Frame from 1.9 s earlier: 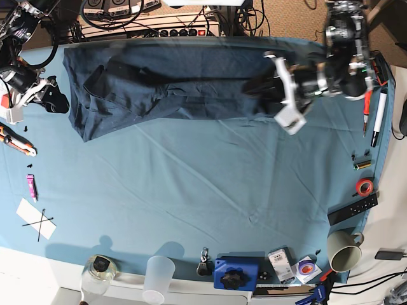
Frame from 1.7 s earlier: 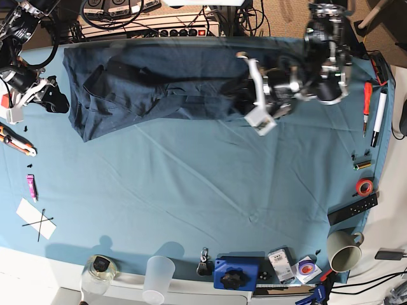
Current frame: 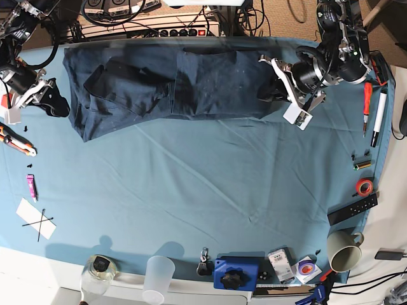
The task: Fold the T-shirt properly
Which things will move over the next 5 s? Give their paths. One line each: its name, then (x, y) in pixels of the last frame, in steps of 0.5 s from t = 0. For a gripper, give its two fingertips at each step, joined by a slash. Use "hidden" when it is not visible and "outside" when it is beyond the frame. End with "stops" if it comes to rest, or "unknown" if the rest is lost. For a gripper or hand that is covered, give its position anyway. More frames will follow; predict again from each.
dark blue T-shirt: (167, 84) (167, 84) (167, 84) (167, 84) (167, 84) (167, 87) (163, 93) (160, 100) (175, 100) (196, 98) (200, 95)
robot's left gripper: (259, 100)/(259, 100) (258, 92)/(258, 92) (257, 94)/(257, 94) (258, 93)/(257, 92) (258, 93)/(257, 93) (258, 93)/(257, 92) (258, 93)/(257, 92) (298, 98)/(298, 98) (328, 92)/(328, 92) stops
robot's right gripper: (71, 108)/(65, 109) (72, 100)/(61, 100) (80, 107)/(74, 105) (88, 103)/(81, 101) (86, 96)/(77, 94) (120, 95)/(115, 95) (93, 118)/(92, 118) (103, 127)/(101, 127) (132, 129)/(130, 130) (194, 109)/(192, 111) (215, 100)/(208, 110)

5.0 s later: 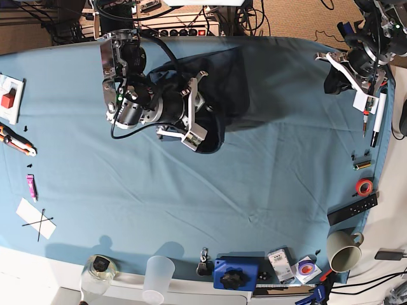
robot's left gripper: (327, 94)/(327, 94) (328, 96)/(327, 96) (328, 96)/(327, 96) (328, 96)/(327, 96) (328, 96)/(327, 96) (328, 98)/(327, 97) (346, 94)/(345, 94) (346, 64)/(346, 64) (342, 16)/(341, 16) outside outside
robot's right gripper: (215, 100)/(208, 110) (253, 97)/(247, 107) (214, 119)/(212, 121) (186, 76)/(185, 77) (186, 103)/(185, 104) (188, 115)/(187, 115) (163, 114)/(162, 114) (155, 48)/(155, 48) outside outside outside

